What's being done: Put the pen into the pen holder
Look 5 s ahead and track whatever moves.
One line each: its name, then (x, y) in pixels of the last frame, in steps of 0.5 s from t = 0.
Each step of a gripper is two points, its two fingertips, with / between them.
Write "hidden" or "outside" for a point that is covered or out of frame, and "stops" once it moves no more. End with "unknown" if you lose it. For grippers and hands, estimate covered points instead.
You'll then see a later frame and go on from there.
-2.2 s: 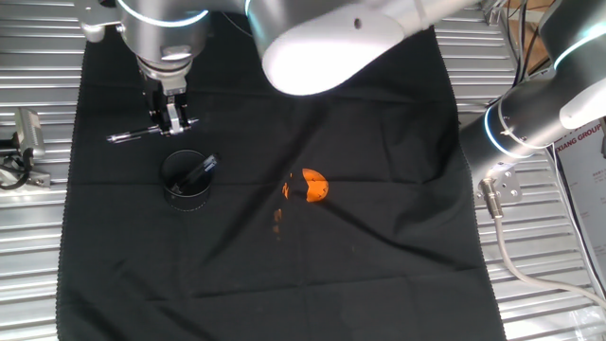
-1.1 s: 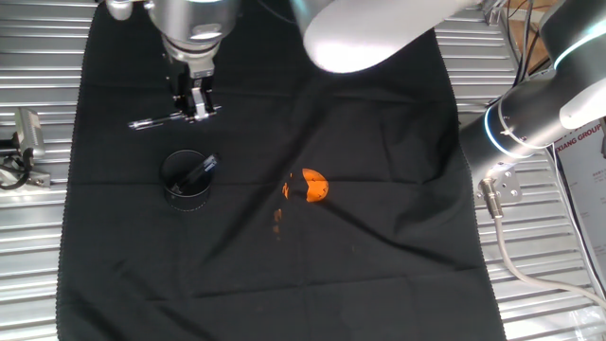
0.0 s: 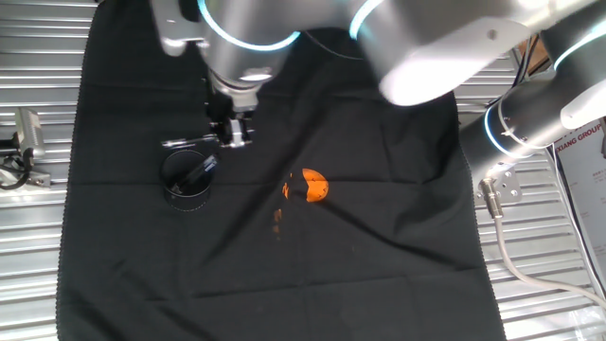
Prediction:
silver and black pen: (208, 138) (212, 146) (221, 152) (227, 153) (226, 158) (225, 162) (225, 162) (223, 163) (220, 164) (217, 165) (212, 165)
gripper: (221, 136)/(220, 133) (225, 145)/(224, 141) (233, 150)/(232, 146) (238, 152)/(237, 148) (239, 156)/(238, 153) (237, 159)/(236, 156) (236, 160)/(235, 156) (234, 160)/(233, 156) (231, 161)/(230, 158) (229, 161)/(228, 157) (224, 162)/(223, 158)

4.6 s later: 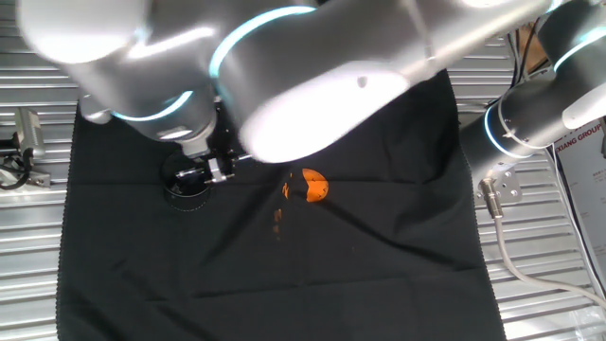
silver and black pen: (216, 165) (211, 165) (207, 166) (204, 166) (199, 168) stops
gripper: (228, 161)/(227, 157) (223, 161)/(222, 158) (216, 162)/(215, 158) (214, 163)/(213, 159) (208, 164)/(207, 161) (205, 165)/(204, 162) stops

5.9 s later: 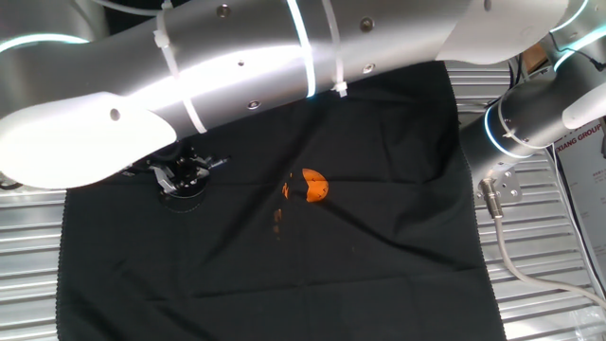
silver and black pen: (196, 172) (192, 174) (188, 176) stops
gripper: (204, 170)/(203, 166) (202, 170)/(201, 167) (198, 172)/(198, 169) (201, 174)/(199, 164) (197, 174)/(195, 163) (177, 170)/(175, 159) (163, 162)/(161, 151) (158, 157)/(158, 157) (151, 159)/(151, 159) (143, 160)/(143, 160) (136, 159)/(136, 159)

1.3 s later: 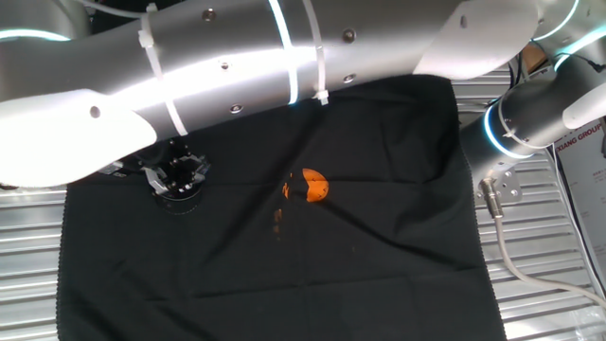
gripper: (199, 174)/(198, 166) (200, 173)/(198, 163) (188, 173)/(186, 163) (162, 163)/(161, 152) (160, 157)/(160, 156) (154, 158)/(154, 158) (146, 160)/(146, 160) (139, 160)/(139, 160) (131, 151)/(131, 151) (126, 143)/(126, 143) (127, 136)/(127, 136)

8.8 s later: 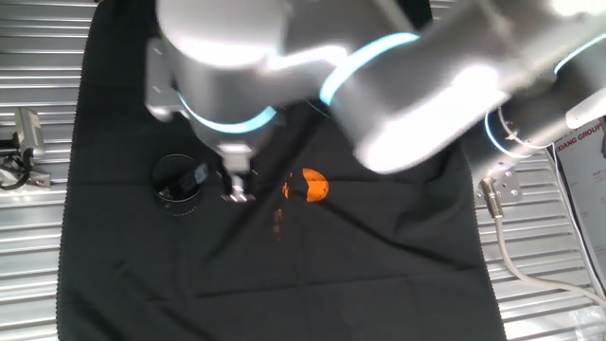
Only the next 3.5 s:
gripper: (241, 182)/(241, 182) (258, 195)/(258, 195) (258, 195)/(258, 195) (259, 195)/(259, 195) (258, 197)/(258, 194) stops

